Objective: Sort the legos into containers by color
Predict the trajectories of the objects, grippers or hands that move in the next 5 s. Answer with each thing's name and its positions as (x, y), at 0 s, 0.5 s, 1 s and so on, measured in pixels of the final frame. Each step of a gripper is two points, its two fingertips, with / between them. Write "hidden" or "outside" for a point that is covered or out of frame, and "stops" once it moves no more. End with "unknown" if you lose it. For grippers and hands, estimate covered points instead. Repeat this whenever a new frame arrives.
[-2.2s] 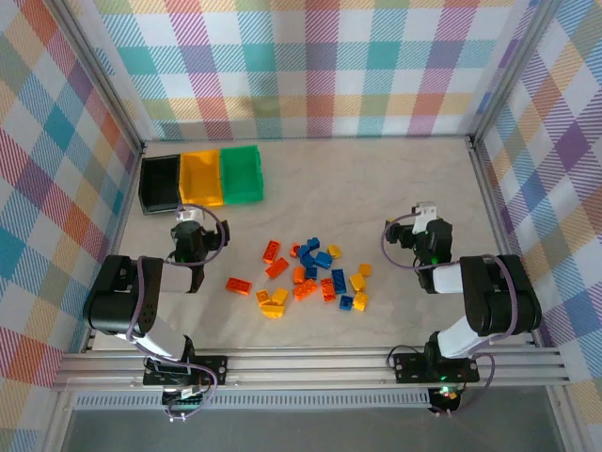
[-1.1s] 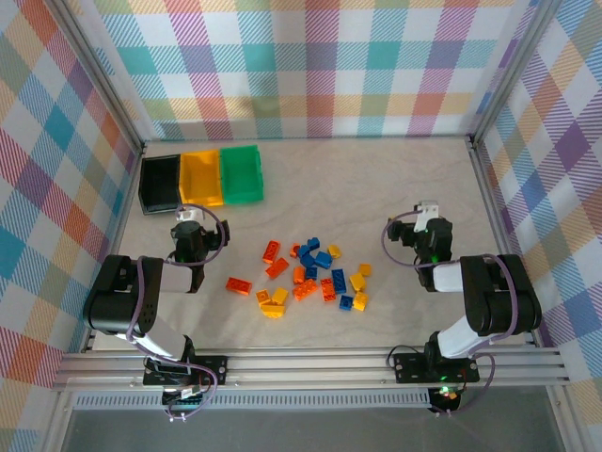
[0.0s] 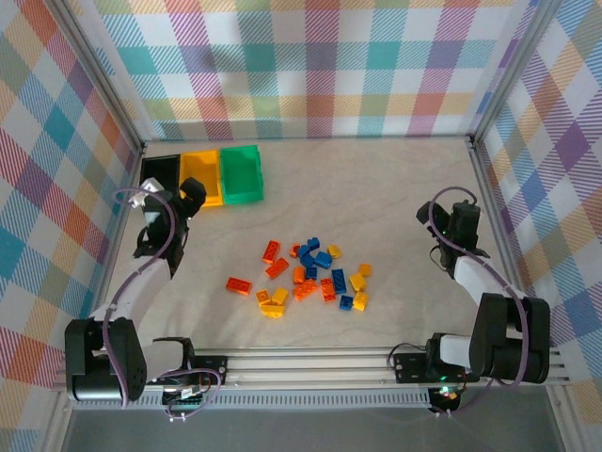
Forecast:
joined black, yellow and green bins: (201, 179) (201, 179) (201, 179) (214, 181) (266, 196) (287, 194) (294, 199) stops
robot's left gripper: (170, 206)/(191, 183) (204, 175)/(226, 164) (216, 178)/(231, 175) (233, 179)/(238, 178) (283, 195)/(288, 195) (305, 195)/(311, 194) (313, 200)/(319, 199) (314, 203)/(325, 203) (305, 188)/(339, 184) (254, 230)/(288, 226) (240, 240)/(274, 234)
robot's right gripper: (427, 209)/(449, 230) (395, 205)/(419, 222) (392, 212)/(417, 227) (393, 211)/(418, 226) (392, 211)/(417, 226) (393, 211)/(418, 226) (393, 211)/(418, 227) (393, 212)/(418, 227) (377, 222)/(403, 235) (348, 281)/(375, 283) (350, 297)/(371, 298)

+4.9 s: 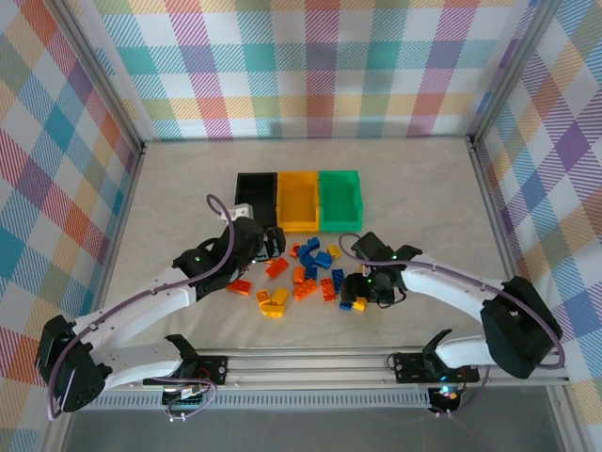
small yellow brick: (360, 301) (362, 298) (349, 241) (336, 199) (333, 202) hidden hidden hidden (333, 202) stops
robot's left gripper: (241, 239)/(276, 233) (235, 240)/(268, 232) (232, 243)/(264, 234) (222, 256)/(254, 245) (227, 275)/(258, 261) (237, 269)/(265, 257) (250, 251)/(277, 250) (257, 251)/(272, 252) (255, 245)/(265, 245) (250, 197)/(259, 195) (244, 202)/(267, 196)
robot's right gripper: (347, 297)/(371, 298) (356, 296)/(368, 297) (340, 212)/(351, 213) (328, 194)/(347, 195) (327, 192)/(352, 194) (333, 215)/(357, 216) (337, 215)/(362, 218) (339, 211)/(364, 214) (339, 210)/(364, 213) (340, 216)/(365, 219) (342, 230)/(366, 233)

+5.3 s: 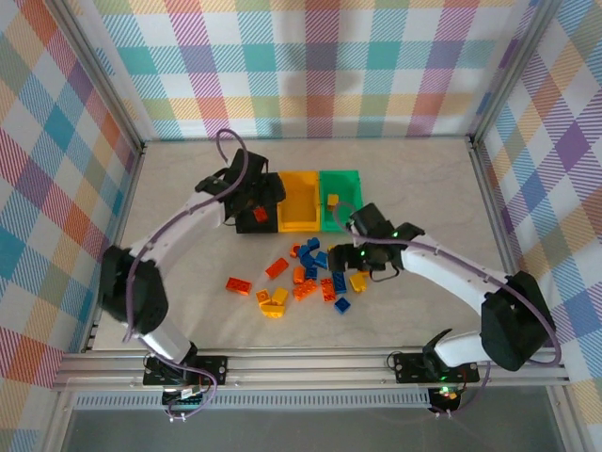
small blue brick: (341, 305) hidden hidden hidden hidden hidden hidden (300, 189) stops
long red-orange brick: (239, 286) (239, 286) (239, 286) (239, 286) (239, 286) (239, 286) (239, 286) (250, 289) (330, 311) (409, 334) (433, 333)
long red-orange brick: (277, 268) (277, 268) (277, 268) (277, 268) (277, 268) (277, 268) (277, 268) (277, 269) (278, 274) (280, 280) (280, 281)
robot's left gripper: (244, 201)/(276, 191) (236, 234)/(268, 224) (229, 245)/(262, 235) (224, 250)/(257, 240) (212, 265)/(245, 253) (220, 287)/(251, 272) (229, 289)/(253, 281) (231, 288)/(251, 281) (240, 231)/(259, 223) (248, 202)/(268, 196) (256, 217)/(287, 209)
robot's right gripper: (333, 265)/(359, 263) (330, 310)/(354, 301) (339, 306)/(351, 301) (306, 240)/(316, 237) (288, 196)/(308, 193) (294, 206)/(319, 201) (305, 219)/(330, 215) (307, 219)/(332, 215) (314, 221)/(339, 218) (322, 223)/(348, 221) (329, 222)/(356, 222)

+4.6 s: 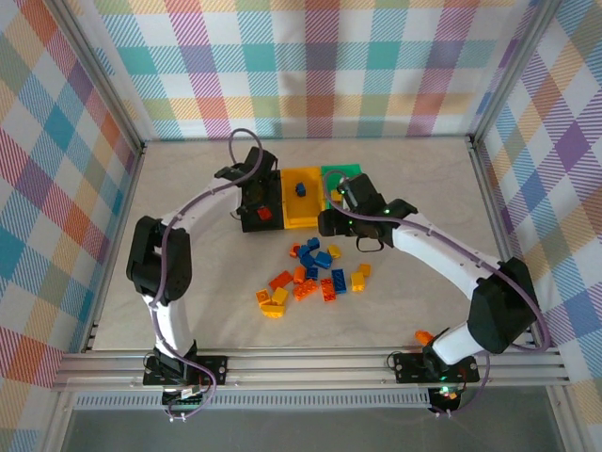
long red-orange brick: (425, 338) (436, 331) (447, 324) (458, 316) hidden hidden (449, 291) (449, 291) (435, 278) (411, 255) (303, 197)
robot's left gripper: (247, 204)/(270, 197) (258, 220)/(289, 213) (255, 240)/(285, 231) (267, 247)/(295, 237) (270, 248)/(297, 237) (269, 248)/(297, 238) (264, 252)/(292, 242) (265, 261)/(292, 251) (267, 261)/(293, 252) (261, 261)/(288, 250) (235, 261)/(263, 247)
robot's right gripper: (325, 223)/(351, 221) (330, 223)/(358, 223) (370, 242)/(397, 253) (427, 274)/(453, 299) (435, 301)/(454, 324) (425, 295)/(443, 311) (407, 262)/(431, 283) (436, 274)/(458, 299) (440, 280)/(452, 291) (422, 261)/(430, 267) (297, 182)/(306, 183)

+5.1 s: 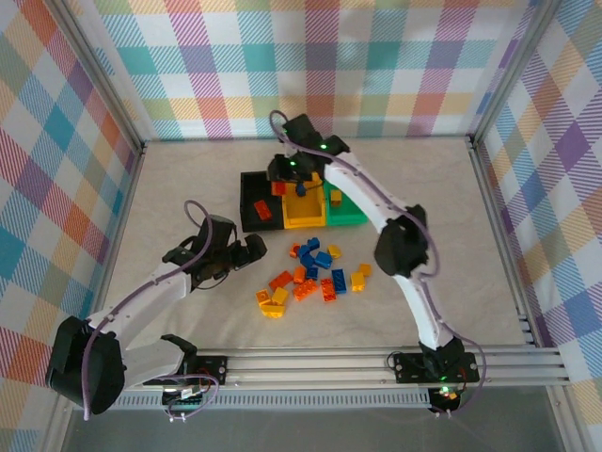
long red-orange brick: (278, 185) (258, 205) stops
small yellow brick: (357, 282) (357, 282) (357, 282) (357, 282) (357, 282) (357, 282) (350, 241) (350, 221) (351, 208) stops
robot's left gripper: (231, 262)/(259, 248) (224, 269)/(253, 254) (224, 270)/(253, 255) (224, 269)/(253, 254) (225, 269)/(254, 255) (225, 270)/(254, 256) (232, 266)/(262, 254) (234, 275)/(263, 264) (234, 277)/(265, 266) (239, 276)/(268, 265) (240, 276)/(270, 265)
robot's right gripper: (273, 176)/(282, 177) (251, 187)/(270, 187) (269, 172)/(289, 169) (332, 227)/(358, 221) (347, 282)/(367, 280) (348, 278)/(363, 277) (347, 254)/(356, 254) (337, 190)/(348, 191) (351, 222)/(373, 226) (354, 271)/(377, 273) (358, 271)/(378, 272)

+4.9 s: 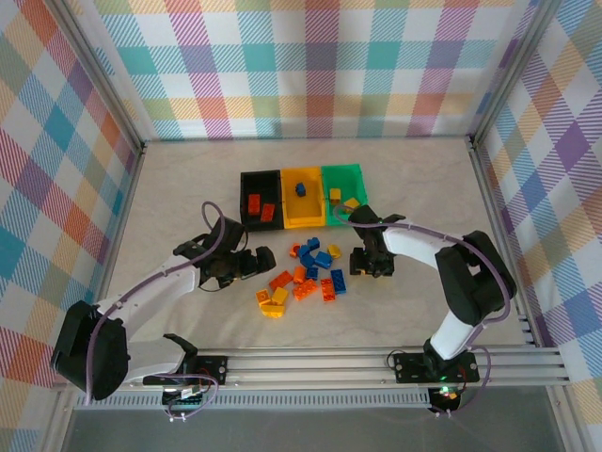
small yellow brick: (366, 267) (366, 268) (367, 268) (367, 268) (366, 268) (360, 256) (347, 226) (338, 208) stops
robot's left gripper: (240, 276)/(270, 264) (241, 276)/(271, 265) (242, 277)/(271, 266) (242, 277)/(272, 266) (241, 279)/(271, 268) (241, 278)/(270, 267) (237, 278)/(267, 268) (243, 285)/(271, 279) (254, 294)/(271, 294) (256, 293)/(266, 293) (290, 235)/(299, 235)
robot's right gripper: (358, 272)/(377, 272) (356, 263)/(373, 263) (358, 259)/(370, 259) (351, 259)/(373, 257) (358, 266)/(371, 264) (359, 257)/(369, 256) (334, 195)/(346, 195) (337, 195)/(359, 195) (348, 218)/(369, 219) (349, 220)/(371, 221) (356, 231)/(378, 232)

